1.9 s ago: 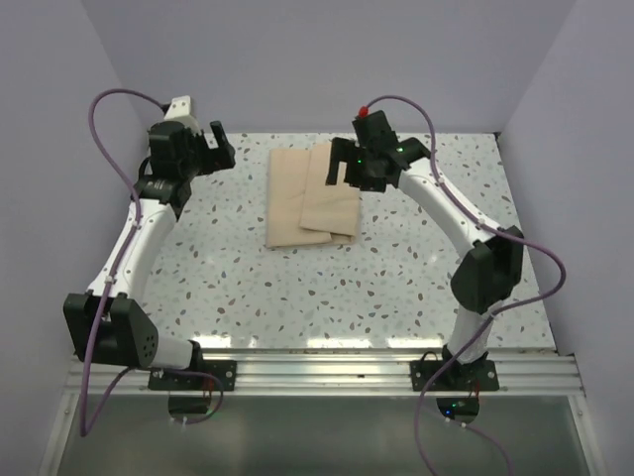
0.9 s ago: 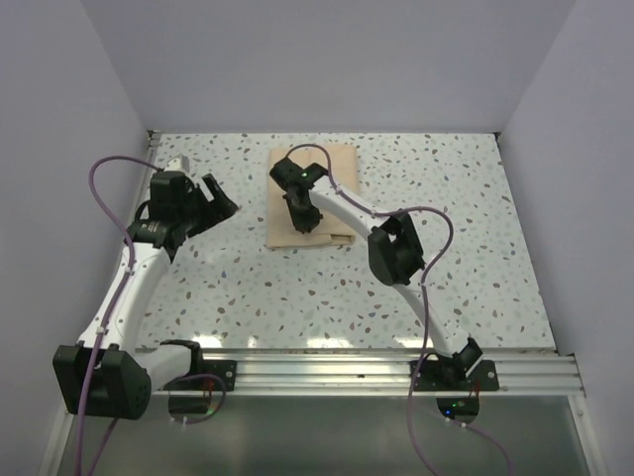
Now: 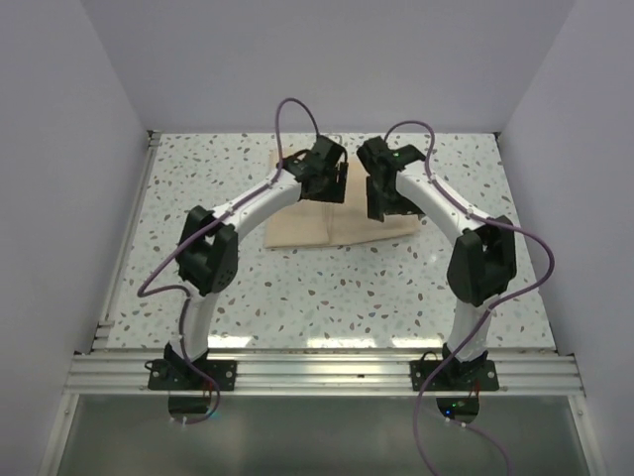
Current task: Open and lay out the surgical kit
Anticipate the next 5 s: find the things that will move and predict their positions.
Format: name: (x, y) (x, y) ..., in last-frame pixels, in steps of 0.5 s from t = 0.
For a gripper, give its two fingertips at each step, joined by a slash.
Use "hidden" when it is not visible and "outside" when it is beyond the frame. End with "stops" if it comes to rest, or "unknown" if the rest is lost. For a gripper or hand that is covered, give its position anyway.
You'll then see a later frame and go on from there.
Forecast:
beige cloth wrap: (340, 198) (342, 200) (343, 200) (338, 200) (314, 199) stops
robot's left gripper: (316, 196)/(338, 199) (306, 222)/(324, 226) (317, 236)/(339, 243) (320, 232)/(320, 232) (199, 204)/(233, 192) (204, 246)/(237, 236) (197, 252)/(230, 241) (195, 260)/(227, 248) (193, 266)/(225, 252) stops
robot's right gripper: (384, 218)/(418, 216) (397, 215)/(432, 214) (397, 210)/(431, 209) (396, 210)/(430, 209) (379, 176)/(413, 178) (389, 159)/(416, 169) (379, 156)/(401, 167) (387, 155)/(409, 166) (384, 155)/(405, 165) (387, 157)/(408, 166) (386, 148)/(408, 156)

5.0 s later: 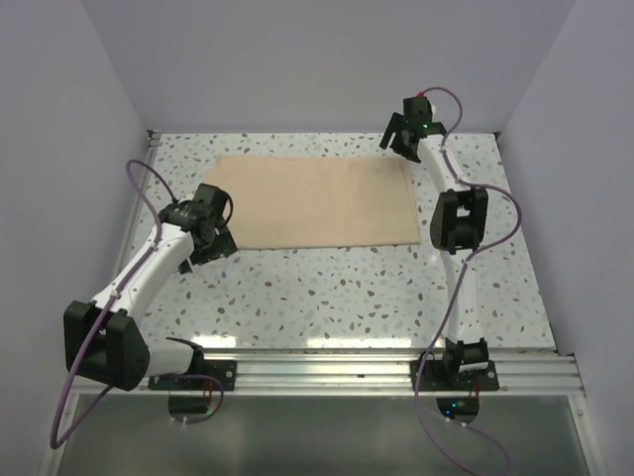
beige cloth wrap: (312, 201) (312, 201) (312, 201) (312, 201) (312, 201) (312, 201) (312, 201) (308, 214) (305, 249) (314, 274) (314, 274)
robot's left gripper: (192, 269)/(223, 256) (191, 273)/(222, 260) (190, 275)/(222, 262) (190, 275)/(222, 262) (189, 275)/(221, 262) (189, 275)/(221, 262) (186, 257)/(220, 244) (180, 243)/(215, 230) (177, 219)/(210, 199) (188, 240)/(221, 222) (202, 194)/(231, 185)
robot's right gripper: (385, 148)/(407, 157) (381, 153)/(402, 162) (381, 158)/(401, 167) (382, 159)/(403, 168) (385, 160)/(404, 167) (390, 164)/(392, 165) (390, 166)/(390, 166) (363, 208)/(363, 208) (421, 312)/(435, 314) (412, 301)/(446, 306) (399, 220)/(431, 232)

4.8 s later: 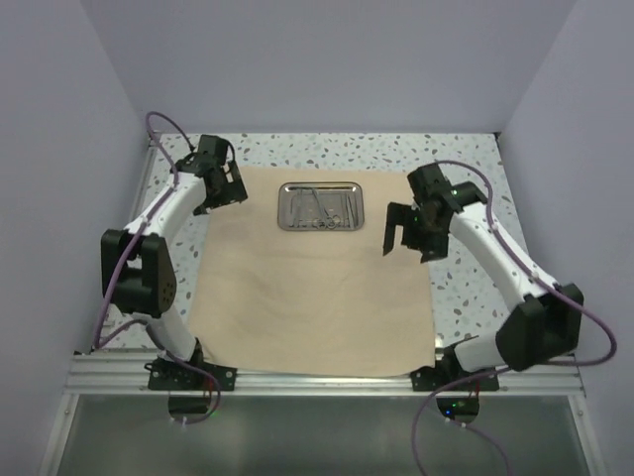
beige cloth wrap: (314, 274) (314, 273) (315, 270) (312, 260) (307, 246) stops
steel instrument tray: (321, 206) (321, 206) (322, 204) (318, 197) (311, 185) (310, 184) (310, 184) (310, 184) (309, 185) (309, 192) (311, 214)
steel scissors: (330, 209) (330, 209) (331, 207) (327, 200) (321, 188) (320, 187) (320, 187) (320, 187) (319, 188) (319, 195) (322, 215)
steel tweezers: (350, 209) (350, 209) (350, 208) (347, 201) (339, 188) (339, 187) (339, 187) (339, 187) (337, 188) (337, 195) (340, 217)
steel ring-handled forceps: (320, 209) (320, 209) (321, 207) (317, 200) (311, 188) (310, 187) (310, 187) (310, 187) (309, 188) (310, 195) (313, 216)
steel ring-handled forceps: (316, 211) (316, 211) (317, 209) (313, 202) (307, 190) (306, 189) (306, 189) (306, 189) (306, 190) (306, 197) (308, 218)
robot's left gripper: (207, 211)/(238, 201) (206, 199)/(232, 190) (220, 196)/(232, 191) (228, 186)/(228, 186) (211, 170)/(220, 165) (214, 158)/(232, 149) (255, 181)/(268, 176) (263, 184)/(273, 181) (269, 186)/(269, 186) (269, 192)/(269, 192) (267, 209)/(267, 209)
robot's right gripper: (386, 253)/(421, 260) (399, 190)/(428, 201) (404, 199)/(421, 205) (404, 188)/(404, 188) (390, 168)/(409, 178) (383, 152)/(405, 166) (344, 183)/(356, 186) (349, 188)/(357, 189) (349, 191)/(349, 191) (352, 199)/(352, 199) (357, 213)/(357, 213)

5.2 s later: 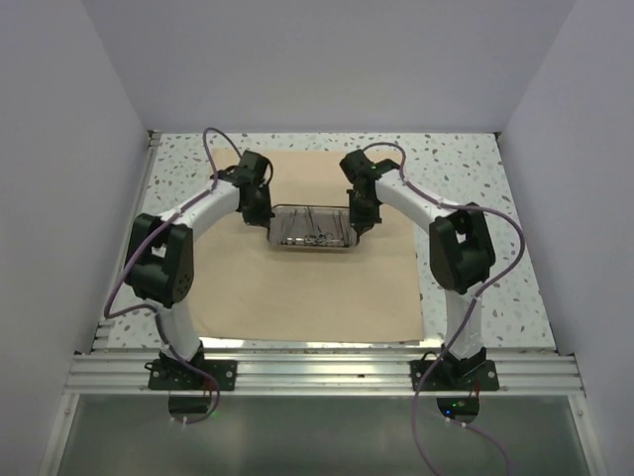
steel instrument tray: (313, 227) (311, 273) (311, 281) stops
steel scissors: (323, 226) (323, 253) (323, 261) (322, 261) (322, 261) (323, 254) (326, 232) (349, 190) (355, 195) stops
steel tweezers: (343, 230) (340, 275) (341, 283) stops
steel ring-handled forceps: (314, 228) (313, 272) (312, 280) stops
steel ring-handled forceps: (309, 230) (307, 276) (306, 285) stops
robot's left gripper: (267, 225)/(267, 225) (261, 276)/(262, 276) (249, 244)/(274, 238) (252, 232)/(277, 228) (244, 229)/(268, 224) (234, 230)/(258, 225) (233, 231)/(257, 227) (243, 216)/(265, 212) (270, 219)/(288, 217) (305, 254)/(320, 253) (319, 271)/(333, 270)
robot's right gripper: (360, 233)/(360, 233) (360, 281)/(365, 280) (355, 264)/(379, 262) (325, 248)/(339, 246) (315, 256)/(327, 254) (323, 261)/(326, 260) (325, 248)/(325, 248) (352, 183)/(352, 183) (345, 199)/(374, 197) (374, 196)/(409, 196) (389, 241)/(424, 241)

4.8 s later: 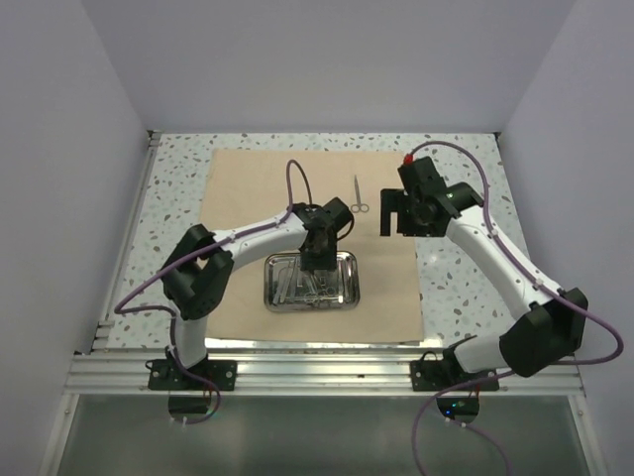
steel tweezers: (341, 283) (341, 283) (339, 280) (330, 260) (290, 183) (308, 190) (316, 191) stops
robot's left gripper: (314, 272)/(328, 272) (332, 277)/(345, 278) (337, 275)/(341, 275) (341, 249)/(341, 249) (292, 173)/(292, 173) (300, 182)/(316, 181) (277, 182)/(305, 179) (250, 216)/(279, 212) (241, 220)/(270, 215) (241, 217)/(271, 215) (241, 213)/(270, 212)
robot's right gripper: (385, 233)/(420, 233) (394, 248)/(429, 248) (395, 250)/(430, 249) (394, 250)/(429, 250) (390, 245)/(424, 245) (388, 248)/(421, 248) (359, 251)/(386, 248) (322, 271)/(334, 267) (307, 277)/(318, 273) (306, 261)/(309, 260) (309, 260)/(310, 259)

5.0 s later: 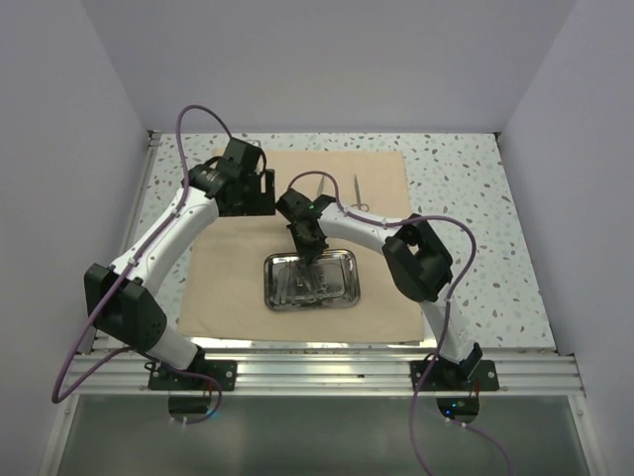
steel ring-handled forceps: (313, 278) (341, 236) (355, 200) (349, 196) stops
steel ring-handled forceps: (306, 285) (306, 285) (306, 285) (306, 285) (306, 285) (306, 285) (310, 285) (314, 282) (321, 258) (339, 224) (354, 205)
robot's left gripper: (241, 213)/(270, 212) (246, 211)/(275, 210) (264, 221)/(292, 221) (281, 239)/(306, 239) (290, 271)/(311, 269) (300, 269)/(319, 267) (303, 258)/(320, 256) (310, 258)/(310, 258) (310, 253)/(310, 253) (339, 193)/(339, 193) (351, 177)/(351, 177)
robot's right gripper: (309, 260)/(310, 259) (342, 211)/(343, 211) (357, 179)/(359, 179) (362, 197)/(391, 198) (393, 235)/(426, 240) (403, 244)/(437, 248) (403, 246)/(437, 251) (402, 246)/(436, 251) (400, 244)/(433, 250) (399, 241)/(433, 246) (409, 244)/(444, 250)

